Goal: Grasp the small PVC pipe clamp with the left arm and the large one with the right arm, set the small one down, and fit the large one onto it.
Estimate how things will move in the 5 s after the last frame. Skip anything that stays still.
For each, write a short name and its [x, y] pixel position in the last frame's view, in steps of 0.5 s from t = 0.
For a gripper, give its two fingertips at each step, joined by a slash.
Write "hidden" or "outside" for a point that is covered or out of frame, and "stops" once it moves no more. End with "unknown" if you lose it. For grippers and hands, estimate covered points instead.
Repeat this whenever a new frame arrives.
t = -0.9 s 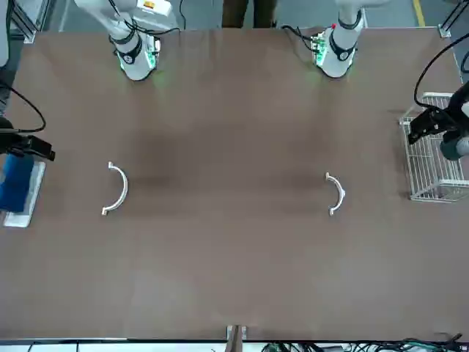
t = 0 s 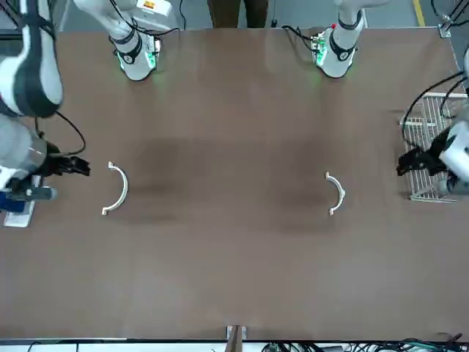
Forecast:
large white pipe clamp: [116, 188] [116, 188] [116, 188] [116, 188] [116, 188] [111, 190] [106, 192] [104, 193] [103, 194] [113, 192] [146, 191]
small white pipe clamp: [336, 194] [336, 194] [336, 194] [336, 194] [336, 194] [322, 192] [309, 191] [278, 188] [247, 185] [229, 184] [229, 184]
left gripper: [89, 175]/[89, 165] [101, 180]/[106, 173] [114, 185]/[122, 181] [122, 188]/[131, 186] [122, 188]/[129, 186] [117, 188]/[125, 187] [112, 189]/[120, 187] [112, 188]/[120, 186] [111, 187]/[119, 185] [121, 185]/[130, 183] [155, 185]/[164, 183]
right gripper: [397, 168]/[399, 176] [374, 176]/[378, 183] [350, 185]/[357, 191] [336, 190]/[344, 194] [338, 189]/[344, 193] [324, 187]/[331, 191] [309, 184]/[317, 190] [280, 183]/[287, 188] [250, 182]/[257, 185] [233, 182]/[240, 185] [238, 188]/[247, 193]

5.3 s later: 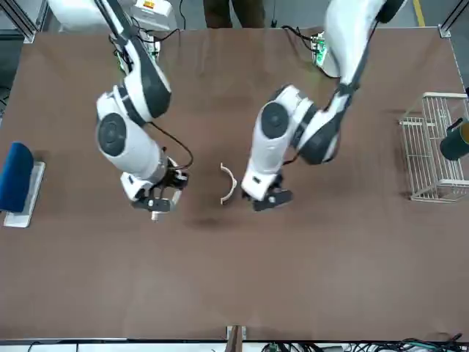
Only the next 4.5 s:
large white pipe clamp: [167, 191] [213, 186] [232, 183] stops
left gripper: [177, 186]/[185, 183] [223, 180]/[231, 177] [241, 177]/[249, 175] [243, 179]/[251, 177] [242, 179]/[251, 178] [241, 180]/[250, 179] [234, 184]/[242, 181] [226, 188]/[235, 183] [187, 200]/[193, 191] [110, 196]/[114, 186]
right gripper: [243, 193]/[251, 199] [312, 189]/[318, 198] [350, 167]/[355, 177] [362, 154]/[365, 164] [370, 147]/[372, 158] [377, 140]/[380, 150] [380, 141]/[382, 151] stops

